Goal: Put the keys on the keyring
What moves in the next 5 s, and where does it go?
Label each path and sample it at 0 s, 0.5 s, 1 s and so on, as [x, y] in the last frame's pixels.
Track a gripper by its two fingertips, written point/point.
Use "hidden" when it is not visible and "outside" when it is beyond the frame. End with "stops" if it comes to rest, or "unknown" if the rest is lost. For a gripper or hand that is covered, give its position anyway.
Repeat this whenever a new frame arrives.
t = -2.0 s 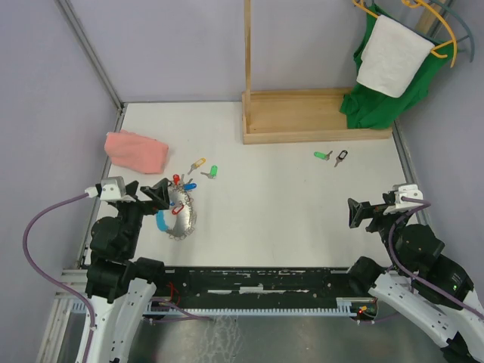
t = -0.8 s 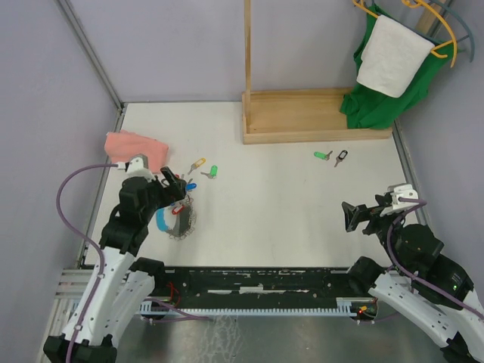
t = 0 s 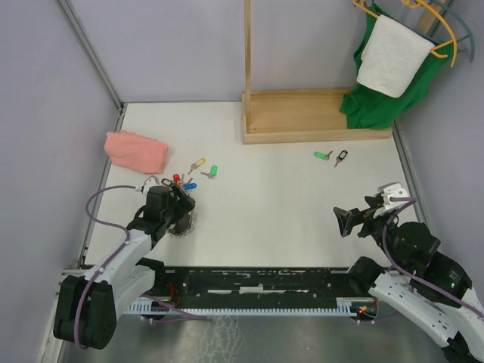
large keyring with blue handle: [178, 209] [186, 207] [197, 206] [217, 205] [243, 214] [250, 218] [248, 217] [249, 217] [250, 217] [251, 213] [256, 204]
robot's left gripper: [176, 214]/[192, 201] [179, 203]/[196, 191] [196, 206]/[214, 198] [228, 211]/[245, 209] [263, 224]/[280, 228] [234, 207]/[254, 209] [209, 204]/[231, 205] [208, 210]/[229, 211] [211, 212]/[232, 214] [211, 208]/[232, 208] [216, 190]/[234, 191]
robot's right gripper: [334, 207]/[363, 196] [335, 207]/[363, 196] [335, 207]/[363, 196] [325, 209]/[352, 197] [311, 209]/[336, 197] [288, 208]/[310, 195] [264, 203]/[278, 194] [246, 201]/[257, 196] [249, 200]/[250, 199] [252, 193]/[252, 193] [256, 187]/[256, 187]

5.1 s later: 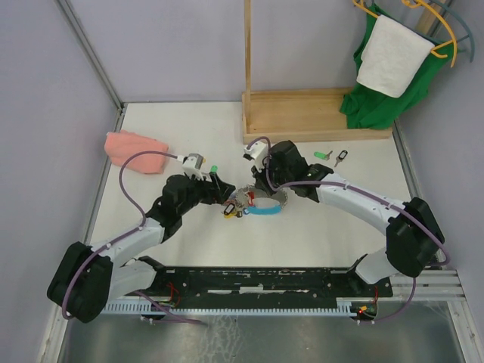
large keyring with blue handle: [258, 201] [260, 201] [262, 203] [262, 203] [258, 201] [254, 199] [249, 202] [246, 204] [246, 205] [247, 202] [248, 198]
robot's left gripper: [218, 185]/[234, 187] [233, 184]/[244, 194] [241, 193]/[248, 201] [249, 200]/[250, 202] [247, 196]/[247, 196] [242, 201]/[242, 201] stops
robot's right gripper: [256, 185]/[256, 185] [257, 186]/[257, 186] [257, 190]/[257, 190] [259, 191]/[259, 191] [266, 191]/[269, 186] [267, 191]/[277, 179] [262, 196]/[274, 186] [250, 196]/[261, 187] [260, 198]/[270, 191] [262, 196]/[269, 192] [259, 201]/[264, 199]

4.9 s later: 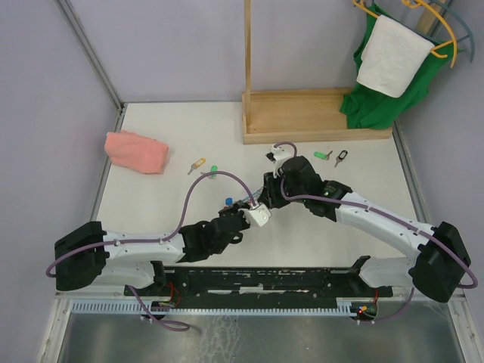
large keyring with blue handle: [247, 199] [250, 194] [251, 194] [251, 194] [250, 194] [251, 195] [252, 195] [252, 196] [252, 198] [254, 204] [258, 194]
robot's left gripper: [243, 202]/[243, 202] [243, 200]/[243, 200] [243, 201]/[243, 201] [243, 201]/[243, 201] [244, 201]/[244, 201] [245, 202]/[245, 202] [243, 203]/[243, 203] [244, 203]/[244, 203] [244, 203]/[244, 203] [246, 207]/[249, 208] [233, 192]/[243, 197]
robot's right gripper: [259, 199]/[264, 197] [257, 204]/[261, 203] [256, 195]/[260, 194] [257, 194]/[260, 193] [255, 199]/[260, 196] [252, 200]/[260, 195] [259, 194]/[263, 191] [256, 197]/[260, 193] [258, 197]/[258, 197] [257, 194]/[257, 194] [260, 184]/[260, 184]

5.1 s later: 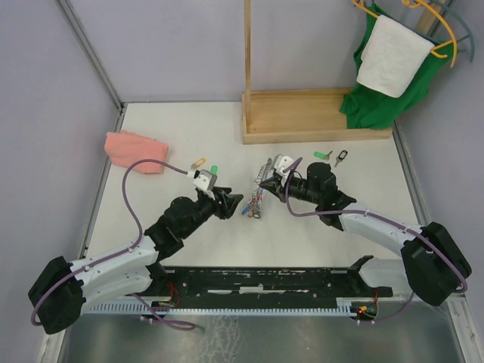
large keyring with blue handle: [258, 192] [249, 198] [250, 203] [250, 201] [250, 203] [251, 208] stops
robot's left gripper: [232, 189]/[242, 194] [234, 189]/[244, 196] [235, 183]/[244, 188] [232, 187]/[239, 192] [244, 198]/[247, 202] [241, 197]/[246, 208] [248, 206]/[250, 211] [250, 204]/[251, 207] [251, 203]/[252, 205] [253, 203]/[253, 203] [250, 201]/[250, 201]
robot's right gripper: [260, 184]/[260, 184] [252, 190]/[252, 190] [251, 196]/[251, 196] [251, 194]/[251, 194] [251, 198]/[251, 198] [253, 202]/[253, 202] [253, 203]/[253, 203] [253, 203]/[253, 203] [253, 203]/[253, 203] [253, 203]/[253, 203] [259, 206]/[257, 199]

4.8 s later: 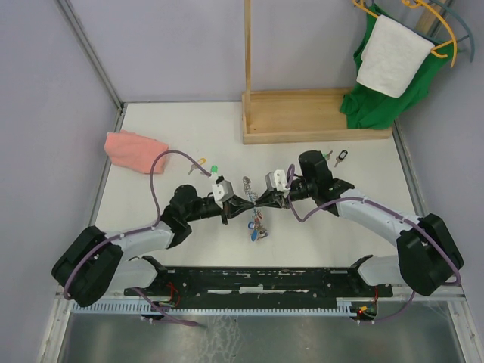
large keyring with blue handle: [254, 210] [249, 209] [250, 212] [251, 215] [250, 218] [250, 218] [248, 220] [246, 221] stops
robot's left gripper: [253, 204]/[253, 204] [249, 198]/[249, 198] [249, 203]/[249, 203] [249, 205]/[249, 205] [249, 204]/[249, 204] [250, 204]/[250, 204] [252, 201]/[252, 201] [229, 200]/[235, 203] [208, 216]/[215, 215] [209, 217]/[215, 216] [211, 218]/[217, 217]
robot's right gripper: [255, 205]/[255, 203] [259, 203]/[258, 195] [255, 199]/[254, 193] [253, 202]/[252, 198] [254, 207]/[253, 202] [250, 202]/[249, 196] [251, 207]/[249, 200] [247, 219]/[246, 210] [227, 212]/[230, 205] [226, 214]/[229, 209] [226, 216]/[228, 213]

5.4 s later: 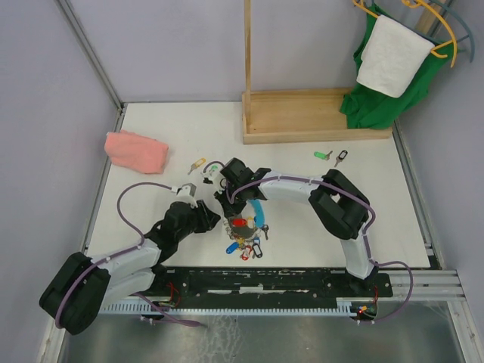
large keyring with blue handle: [245, 225] [246, 219] [251, 214] stops
robot's left gripper: [213, 217]/[219, 216] [219, 200]/[225, 202] [237, 196]/[241, 203] [245, 198]/[247, 204] [249, 202]/[250, 208] [253, 205]/[254, 208] [253, 207]/[253, 207] [252, 205]/[252, 205] stops
robot's right gripper: [227, 216]/[227, 216] [239, 203]/[239, 203] [250, 200]/[250, 200] [253, 205]/[253, 205] [253, 205]/[253, 205] [253, 204]/[253, 204] [255, 202]/[255, 199] [257, 204]/[257, 198] [254, 204]/[254, 198] [254, 206]/[254, 206] [254, 206]/[254, 206]

